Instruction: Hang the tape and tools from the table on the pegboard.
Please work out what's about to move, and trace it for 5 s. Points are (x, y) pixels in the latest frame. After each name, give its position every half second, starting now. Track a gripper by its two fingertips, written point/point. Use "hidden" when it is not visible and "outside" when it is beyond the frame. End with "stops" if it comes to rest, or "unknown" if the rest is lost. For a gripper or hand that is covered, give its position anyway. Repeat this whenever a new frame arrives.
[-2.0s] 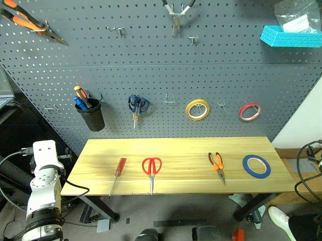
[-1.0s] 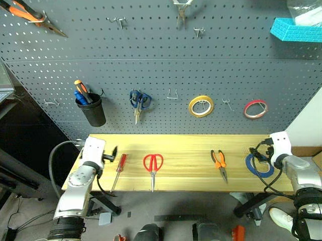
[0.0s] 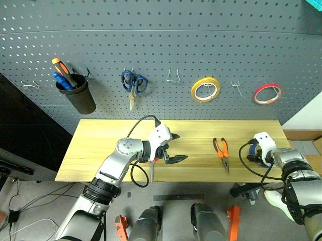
blue tape roll: (263, 155) (263, 153) (253, 126) (242, 92) (229, 93) stops
orange and black pliers: (222, 154) (223, 154) (219, 152) (221, 153) (221, 153) (220, 153) (218, 152) (217, 152) (197, 133) (159, 63) (156, 30)
left gripper: (180, 137)/(189, 156) (188, 130)/(197, 150) (191, 124)/(201, 144) (192, 117)/(202, 136) (190, 111)/(202, 130) (166, 122)/(174, 141) (163, 124)/(172, 142) (162, 122)/(171, 140) (141, 121)/(154, 136) (128, 119)/(142, 135) (136, 104)/(152, 118)
right gripper: (253, 160)/(262, 158) (255, 159)/(261, 157) (249, 138)/(253, 136) (236, 107)/(241, 105) (217, 116)/(234, 111) (203, 145)/(224, 143) (212, 152)/(223, 151) (214, 153)/(221, 152) (195, 135)/(202, 134) (158, 71)/(167, 70) (152, 39)/(162, 38)

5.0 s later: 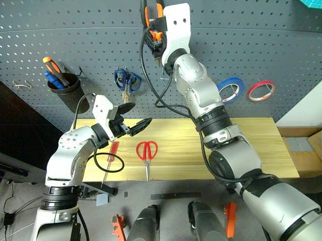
orange and black pliers: (156, 30) (160, 44) (166, 66) (166, 69) (164, 68) (164, 69) (165, 69) (165, 69) (164, 69) (166, 69) (166, 69)
red-handled scissors: (147, 157) (147, 156) (147, 156) (146, 157) (146, 157) (146, 157) (145, 157) (143, 156) (132, 144) (119, 109) (117, 92)
left gripper: (136, 104)/(152, 118) (139, 102)/(156, 116) (137, 99)/(154, 113) (133, 104)/(150, 115) (133, 129)/(150, 136) (135, 152)/(150, 155) (137, 161)/(146, 162) (137, 162)/(140, 163) (125, 149)/(129, 151) (110, 113)/(114, 115) (108, 96)/(113, 97)
right gripper: (152, 39)/(162, 38) (158, 51)/(166, 50) (163, 74)/(170, 72) (166, 96)/(179, 87) (164, 125)/(177, 111) (161, 146)/(172, 128) (160, 154)/(171, 134) (162, 152)/(173, 132) (164, 135)/(177, 115) (167, 124)/(179, 101) (167, 121)/(180, 98)

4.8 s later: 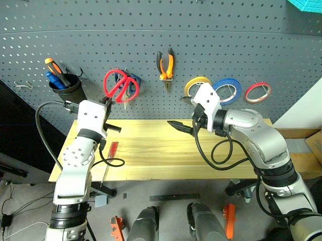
blue tape roll: (226, 91) (226, 91) (226, 91) (226, 91) (225, 91) (224, 91) (223, 89) (222, 87) (222, 86) (224, 86) (227, 87)
orange and black pliers: (166, 69) (167, 69) (166, 69) (165, 69) (165, 69) (164, 69) (162, 67) (160, 65) (158, 63) (162, 62) (166, 63)
red-handled scissors: (117, 93) (118, 89) (122, 87) (122, 89) (119, 96) (122, 92) (120, 90) (118, 88) (116, 86) (119, 85) (122, 84)
red-handled screwdriver: (110, 159) (111, 159) (111, 159) (110, 159) (110, 159) (109, 160) (106, 159) (103, 159) (100, 155) (81, 116) (51, 54)
left gripper: (107, 97)/(112, 98) (110, 94)/(114, 95) (114, 92)/(119, 93) (114, 93)/(119, 95) (111, 101)/(115, 102) (108, 99)/(125, 100) (104, 118)/(118, 120) (99, 137)/(111, 139) (95, 149)/(103, 150) (78, 110)/(85, 109) (42, 47)/(53, 45)
right gripper: (167, 121)/(180, 99) (167, 120)/(180, 97) (167, 119)/(181, 97) (167, 119)/(181, 97) (163, 116)/(177, 93) (156, 113)/(172, 89) (150, 124)/(164, 101) (144, 134)/(157, 114) (138, 140)/(151, 121) (131, 127)/(146, 102) (123, 112)/(137, 85)

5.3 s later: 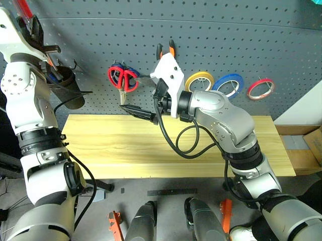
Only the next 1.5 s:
blue tape roll: (227, 87) (225, 86) (226, 90) (220, 99)
orange and black pliers: (167, 63) (164, 63) (167, 67) (167, 79)
red-handled scissors: (123, 84) (120, 84) (124, 87) (130, 97)
red-handled screwdriver: (35, 28) (58, 71) (70, 77) (80, 85)
left gripper: (20, 17)/(35, 15) (38, 52)/(55, 44) (38, 35)/(80, 40) (94, 123)/(121, 122)
right gripper: (119, 105)/(134, 79) (121, 93)/(137, 68) (139, 92)/(159, 68) (187, 131)/(206, 121)

